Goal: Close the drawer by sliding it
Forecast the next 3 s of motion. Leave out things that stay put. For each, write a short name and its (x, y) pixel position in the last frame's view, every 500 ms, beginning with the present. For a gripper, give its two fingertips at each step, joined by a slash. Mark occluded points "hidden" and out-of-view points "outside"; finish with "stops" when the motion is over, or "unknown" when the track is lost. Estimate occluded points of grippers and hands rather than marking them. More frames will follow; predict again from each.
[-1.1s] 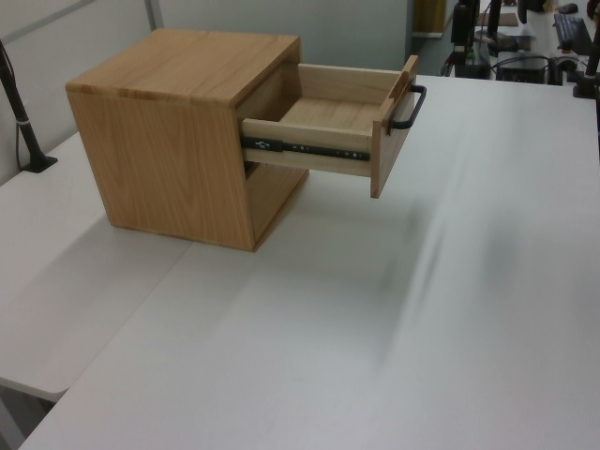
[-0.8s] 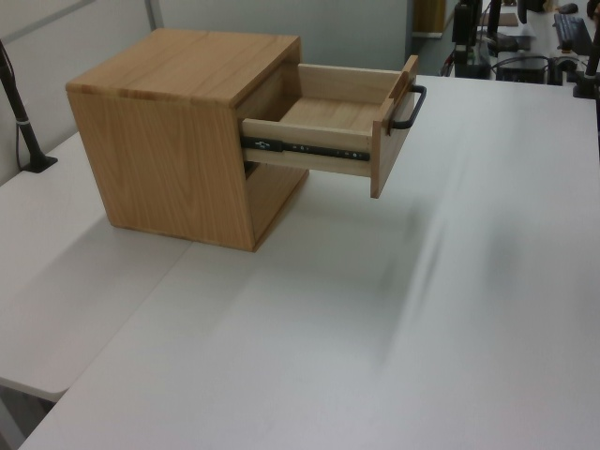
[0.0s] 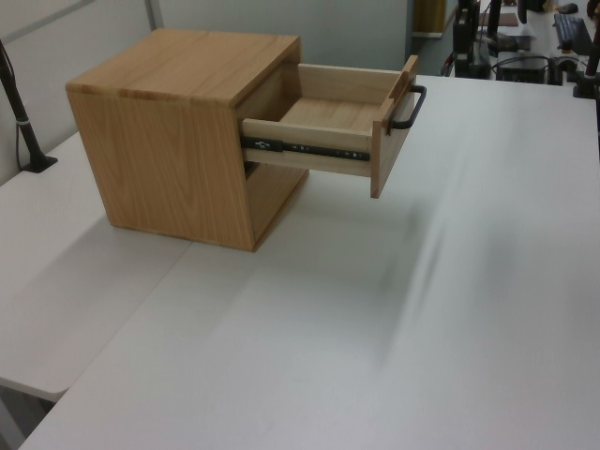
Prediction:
wooden drawer with black handle: (330, 122) (330, 122) (285, 117) (229, 111) (212, 109) stops
gripper: (466, 64)/(463, 73) (437, 117)/(437, 117) (375, 121)/(375, 121) (302, 115)/(302, 115) (285, 112)/(284, 113) (378, 93)/(377, 94) (462, 61)/(450, 75)

